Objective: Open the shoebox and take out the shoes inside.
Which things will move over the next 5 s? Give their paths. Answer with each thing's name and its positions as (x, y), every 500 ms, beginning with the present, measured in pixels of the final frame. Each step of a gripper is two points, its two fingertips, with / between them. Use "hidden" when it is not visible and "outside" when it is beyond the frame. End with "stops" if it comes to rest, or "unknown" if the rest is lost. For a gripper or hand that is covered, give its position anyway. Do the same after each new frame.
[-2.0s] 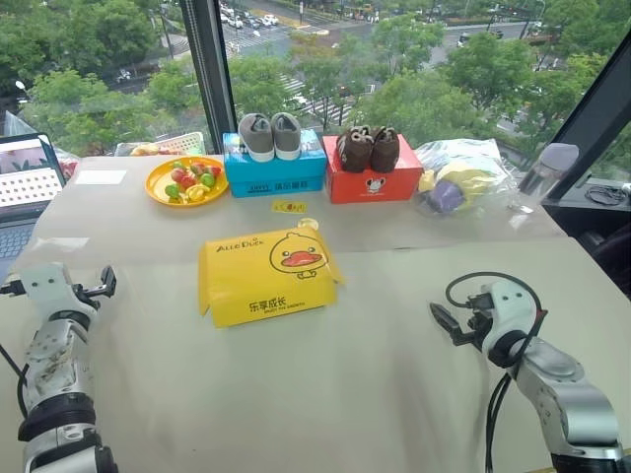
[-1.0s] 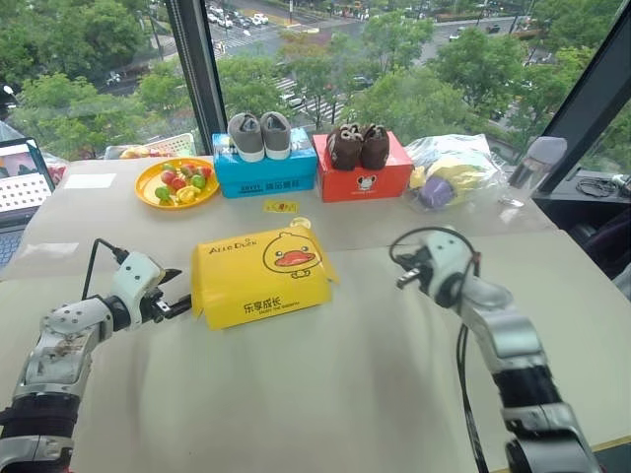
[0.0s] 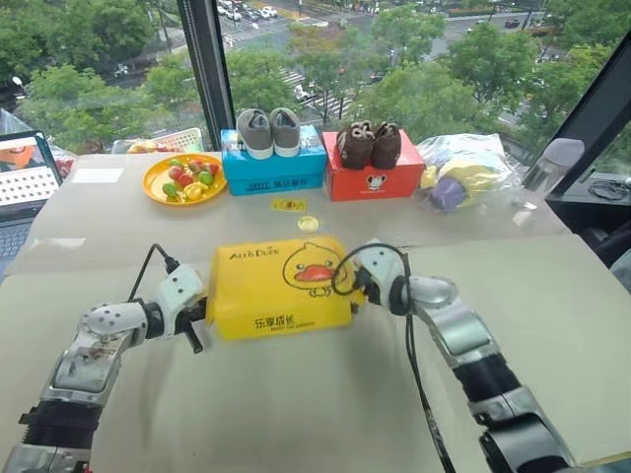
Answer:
yellow duck shoebox: (283, 287) (293, 314) (294, 319) (295, 318) (299, 314) (299, 308) (294, 298) (287, 292) stops
left gripper: (217, 301)/(217, 308) (221, 317)/(221, 324) (208, 328)/(208, 334) (157, 347)/(157, 351) (165, 358)/(165, 362) (189, 359)/(189, 363) (197, 356)/(197, 360) (202, 354)/(202, 358) (204, 358)/(204, 362) stops
right gripper: (345, 285)/(346, 275) (363, 317)/(364, 309) (374, 328)/(375, 323) (377, 369)/(378, 365) (334, 369)/(335, 365) (340, 349)/(341, 345) (333, 287)/(333, 282) (322, 209)/(319, 202) (285, 259)/(291, 245) (279, 313)/(290, 276) (288, 325)/(293, 290)

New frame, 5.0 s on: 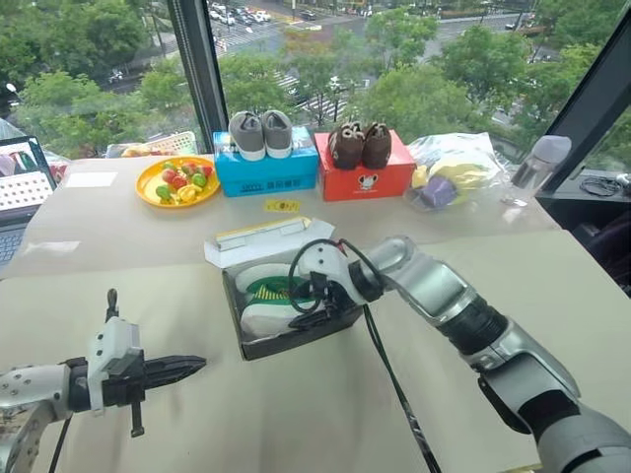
yellow duck shoebox: (287, 292) (287, 292) (283, 290) (283, 290) (284, 289) (279, 289) (275, 290) (275, 290) (275, 290) (275, 291) (263, 291)
green shoe with white sole: (295, 312) (294, 308) (278, 287) (297, 259) (409, 207) (422, 259) (409, 283) stops
green shoe with white sole: (289, 285) (289, 285) (289, 289) (289, 291) (288, 291) (285, 291) (280, 292) (280, 292) (280, 292) (280, 295) (271, 283)
left gripper: (206, 360)/(206, 364) (210, 353)/(210, 357) (213, 348)/(213, 352) stops
right gripper: (288, 325)/(293, 290) (291, 318)/(296, 292) (277, 298)/(287, 271) (298, 267)/(310, 244) (405, 218)/(420, 200) (420, 271)/(429, 257) (397, 277)/(409, 262) (349, 237)/(364, 208) (293, 290)/(300, 260) (303, 302)/(309, 277) (300, 281)/(305, 263)

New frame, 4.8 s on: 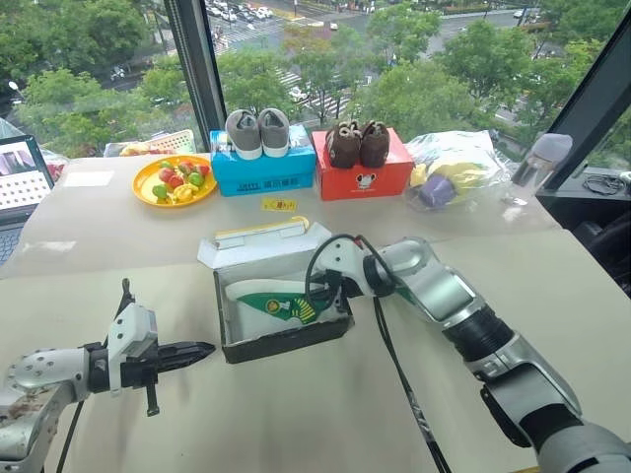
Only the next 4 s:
yellow duck shoebox: (276, 292) (245, 290) (250, 296) (251, 305) (252, 314) (254, 314) (258, 314) (258, 310) (253, 306)
green shoe with white sole: (411, 284) (411, 284) (411, 284) (413, 285) (414, 286) (416, 287) (421, 289) stops
green shoe with white sole: (280, 300) (256, 259) (270, 245) (329, 265) (388, 284) (395, 323) (397, 334) stops
left gripper: (215, 346)/(215, 350) (213, 343)/(213, 347) (213, 341)/(213, 345) (194, 347)/(194, 351) (175, 353)/(175, 357) (181, 344)/(181, 348) (189, 338)/(189, 342) (179, 315)/(180, 319) (137, 280)/(139, 284)
right gripper: (306, 298)/(310, 281) (292, 255)/(298, 236) (304, 247)/(312, 233) (367, 275)/(374, 264) (431, 303)/(436, 295) (422, 334)/(425, 329) (431, 349)/(435, 345) (470, 326)/(482, 321) (496, 272)/(525, 270)

